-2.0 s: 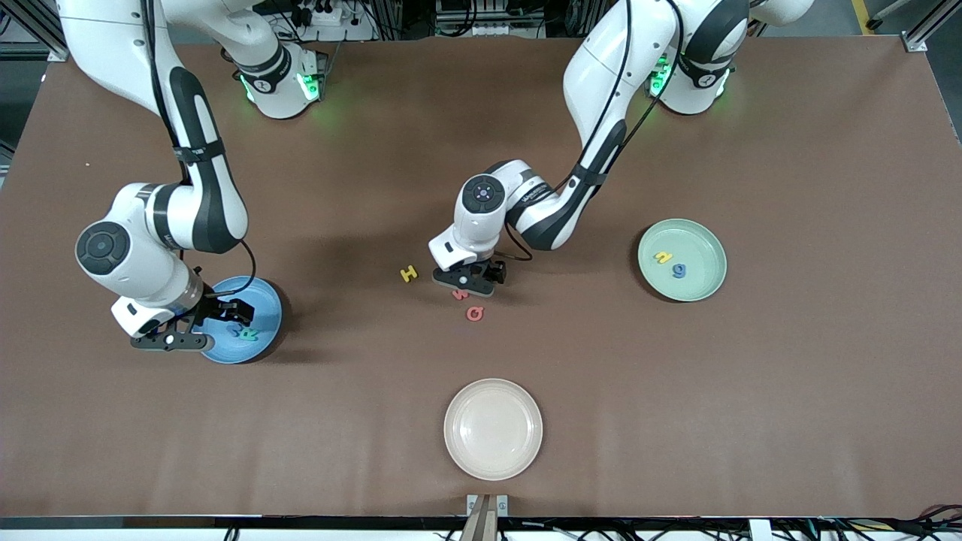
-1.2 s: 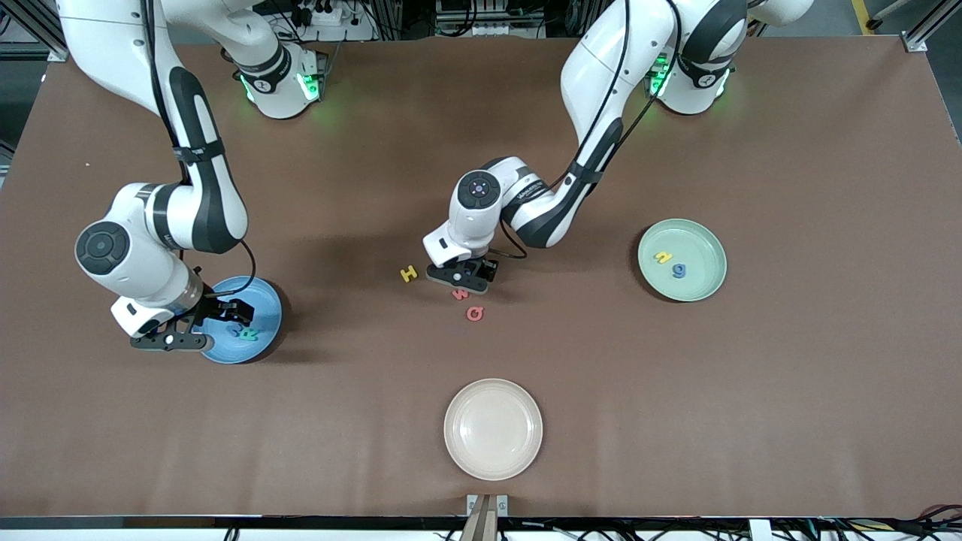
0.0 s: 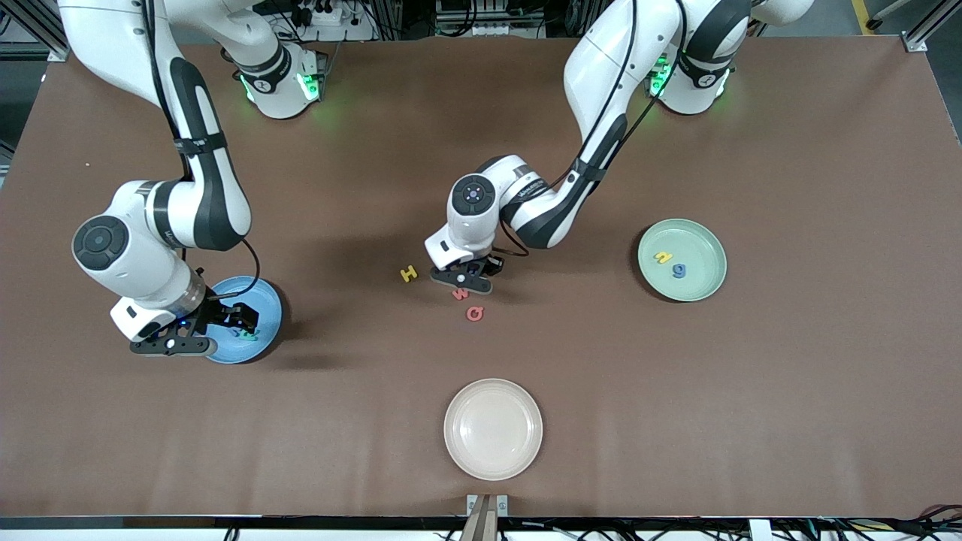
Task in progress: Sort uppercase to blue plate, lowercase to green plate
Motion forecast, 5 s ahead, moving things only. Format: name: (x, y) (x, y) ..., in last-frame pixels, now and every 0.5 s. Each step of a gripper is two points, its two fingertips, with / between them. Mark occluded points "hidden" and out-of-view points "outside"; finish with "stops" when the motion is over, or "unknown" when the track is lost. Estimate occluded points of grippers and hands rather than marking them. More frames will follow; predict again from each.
robot's left gripper: (462, 270)/(478, 274) (475, 269)/(491, 273) (513, 263)/(530, 270) (558, 269)/(574, 277) (604, 264)/(619, 273) (637, 254)/(652, 264) (668, 244)/(682, 254) (675, 238)/(694, 251) (669, 236)/(702, 259) (651, 248)/(687, 269) (615, 250)/(652, 268)
robot's right gripper: (206, 330)/(251, 329) (219, 332)/(263, 330) (285, 331)/(329, 332) (369, 327)/(410, 338) (430, 322)/(469, 333) (450, 311)/(487, 322) (455, 305)/(491, 317) (456, 303)/(492, 316) (456, 304)/(492, 316) (469, 309)/(485, 315) (471, 311)/(485, 316)

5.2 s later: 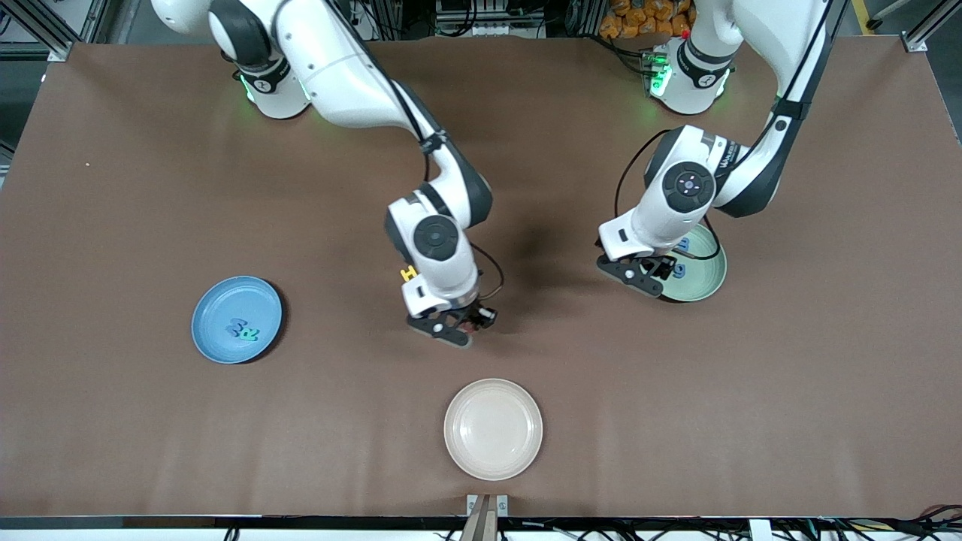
red letter Q: (467, 325) (383, 340) hidden hidden (239, 310) stops
robot's left gripper: (607, 256)/(646, 274) (548, 272)/(585, 295) (506, 293)/(540, 315) (470, 285)/(499, 310) (444, 281)/(473, 305) (450, 282)/(479, 305) (452, 282)/(480, 304) (454, 286)/(472, 300) stops
robot's right gripper: (463, 320)/(477, 325) (388, 334)/(403, 339) (272, 330)/(288, 333) (219, 322)/(236, 323) (216, 310)/(232, 311) (200, 309)/(240, 311) (199, 309)/(240, 312) (196, 311)/(237, 314) (189, 313)/(230, 315) stops

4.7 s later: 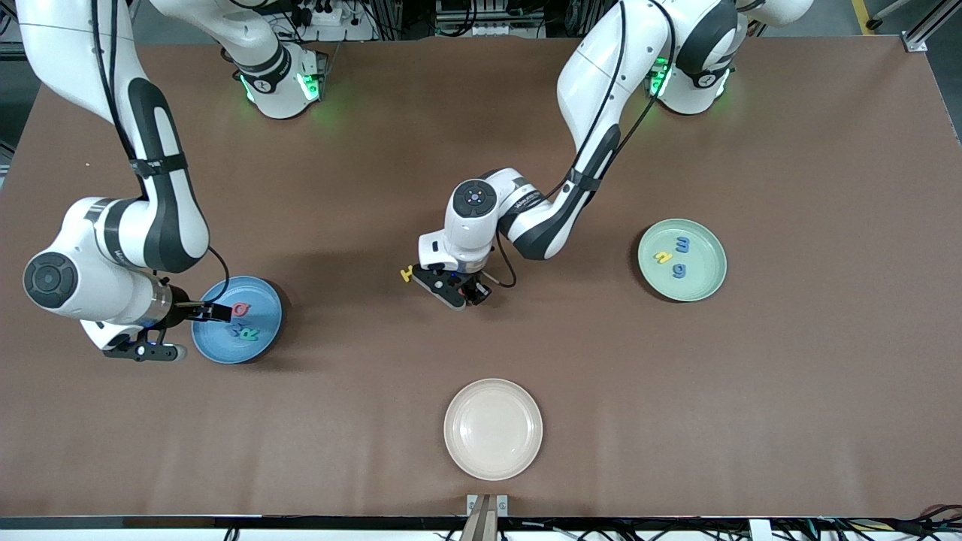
red letter w: (460, 293) (460, 293) (460, 293) (460, 293) (465, 287) (493, 289) (576, 305) hidden hidden hidden hidden
robot's left gripper: (449, 290)/(466, 302) (451, 289)/(467, 301) (453, 287)/(469, 298) (457, 289)/(466, 296) (464, 283)/(473, 290) (493, 279)/(503, 286) (574, 296)/(585, 303) (632, 278)/(643, 285) (674, 257)/(684, 265) (692, 254)/(702, 261) (698, 254)/(710, 263)
robot's right gripper: (185, 315)/(227, 317) (184, 315)/(227, 318) (185, 315)/(227, 318) (185, 315)/(227, 318) (185, 315)/(228, 318) (192, 315)/(234, 318) (247, 315)/(290, 311) (313, 302)/(354, 290) (372, 291)/(409, 274) (382, 286)/(417, 269) (391, 286)/(425, 269)

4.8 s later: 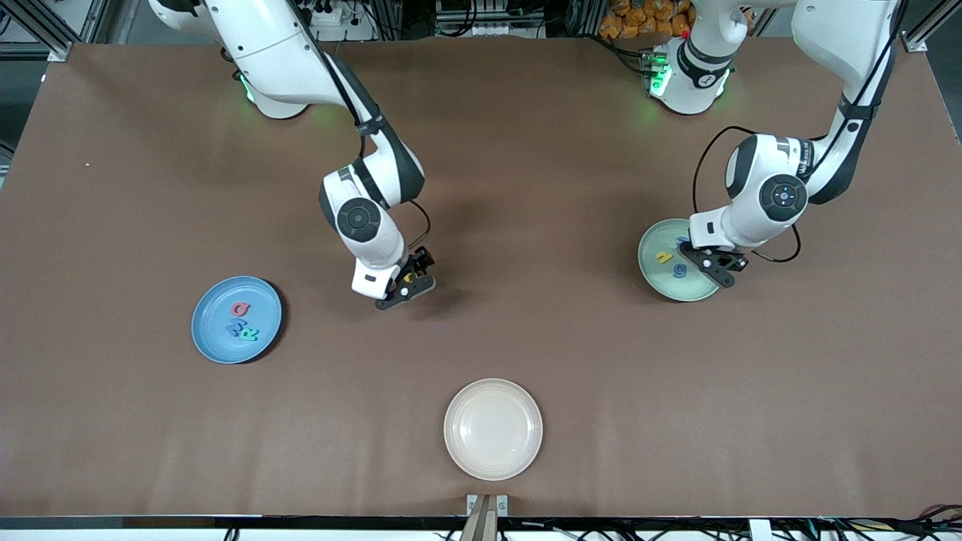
yellow letter H: (409, 274) (409, 274) (409, 274) (409, 274) (409, 274) (409, 274) hidden hidden hidden (258, 302) (258, 302)
robot's left gripper: (698, 254)/(708, 262) (696, 249)/(722, 268) (689, 267)/(729, 283) (702, 281)/(752, 285) (757, 275)/(811, 266) (827, 258)/(877, 240) (850, 252)/(900, 233) (792, 241)/(853, 238) (754, 232)/(816, 234) (760, 231)/(822, 232) (778, 212)/(842, 213)
robot's right gripper: (388, 288)/(422, 271) (391, 283)/(424, 267) (397, 281)/(430, 265) (396, 282)/(430, 266) (387, 282)/(421, 266) (395, 282)/(415, 272) (393, 287)/(406, 282) (317, 321)/(332, 318) (238, 316)/(254, 314) (215, 308)/(241, 305) (156, 306)/(204, 303)

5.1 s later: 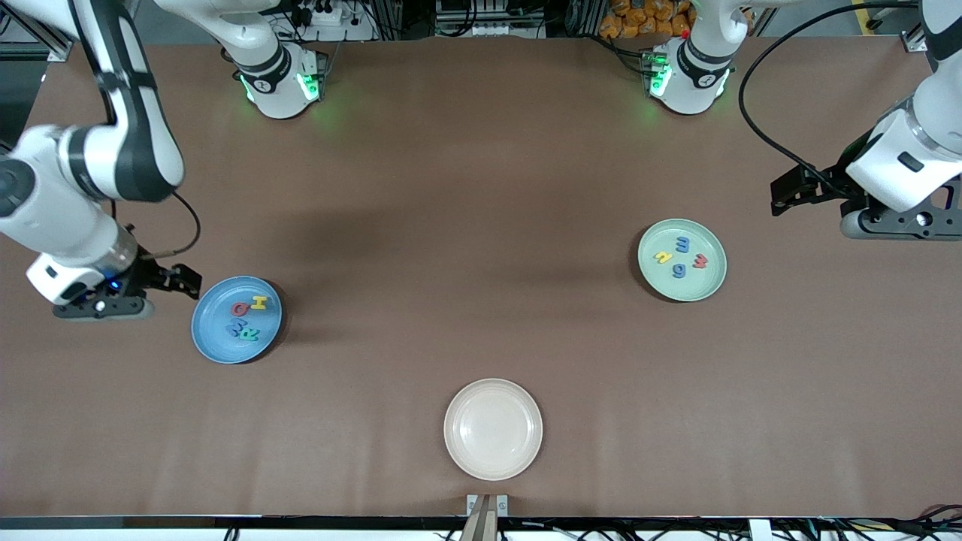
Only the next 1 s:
robot's right gripper: (147, 298)/(195, 295) (90, 257)/(152, 252) (59, 224)/(127, 217)

